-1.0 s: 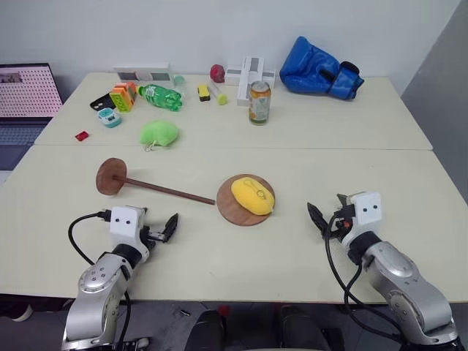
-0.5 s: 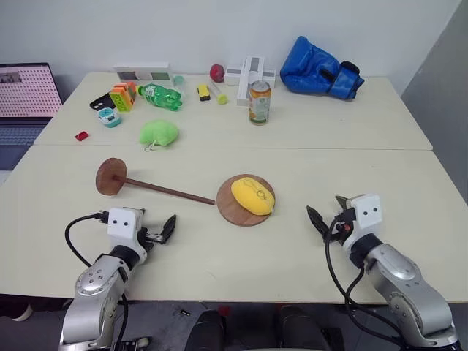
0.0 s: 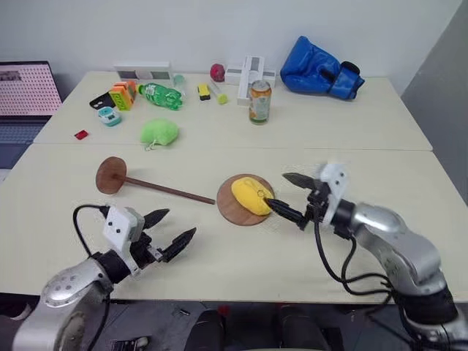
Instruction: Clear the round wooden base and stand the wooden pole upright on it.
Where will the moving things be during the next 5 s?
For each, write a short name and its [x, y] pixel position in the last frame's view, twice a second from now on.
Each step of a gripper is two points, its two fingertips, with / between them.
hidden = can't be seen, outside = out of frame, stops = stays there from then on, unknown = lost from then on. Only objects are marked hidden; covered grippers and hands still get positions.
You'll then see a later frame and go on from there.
yellow plush mango: [253, 196] [254, 194] [287, 173] [348, 138] [339, 152] [341, 156] [352, 158] [354, 159] [354, 159] [364, 162] [349, 156]
wooden pole with disc top: [137, 183] [137, 183] [137, 183] [135, 184] [125, 188] [127, 187] [136, 183] [139, 181] [140, 180] [129, 94] [217, 116]
left gripper: [170, 209]/[197, 227] [187, 205]/[210, 232] [205, 186]/[228, 216] [242, 159]/[261, 192] [246, 161]/[265, 190] [204, 165]/[226, 183] [160, 174]/[164, 182] [152, 170]/[153, 177] [154, 168]/[154, 175] [145, 88]/[146, 97] [233, 119]/[230, 127]
right gripper: [263, 198]/[282, 175] [246, 202]/[263, 183] [278, 180]/[295, 165] [339, 143]/[355, 132] [324, 144]/[345, 137] [293, 149]/[318, 131] [260, 193]/[274, 161] [254, 201]/[268, 168] [255, 200]/[271, 170] [271, 213]/[289, 186] [272, 221]/[293, 195]

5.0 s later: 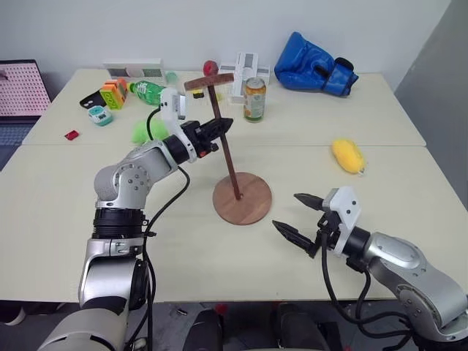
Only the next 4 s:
yellow plush mango: [349, 156] [352, 157] [352, 157] [349, 162] [354, 163] [355, 164] [352, 163] [351, 161] [350, 157]
wooden pole with disc top: [217, 116] [224, 118] [249, 121] [237, 134] [243, 132] [252, 132] [248, 136] [244, 136] [241, 135]
left gripper: [233, 119]/[230, 127] [240, 119]/[236, 127] [260, 128]/[264, 133] [249, 138]/[254, 144] [255, 135]/[259, 140] [262, 136]/[267, 141] [257, 148]/[262, 154] [236, 179]/[245, 191] [190, 184]/[203, 210]
right gripper: [272, 221]/[293, 195] [268, 209]/[291, 184] [253, 202]/[279, 176] [275, 233]/[295, 208] [282, 239]/[302, 214] [282, 238]/[303, 213] [282, 234]/[303, 209] [282, 230]/[302, 205] [284, 224]/[301, 197]

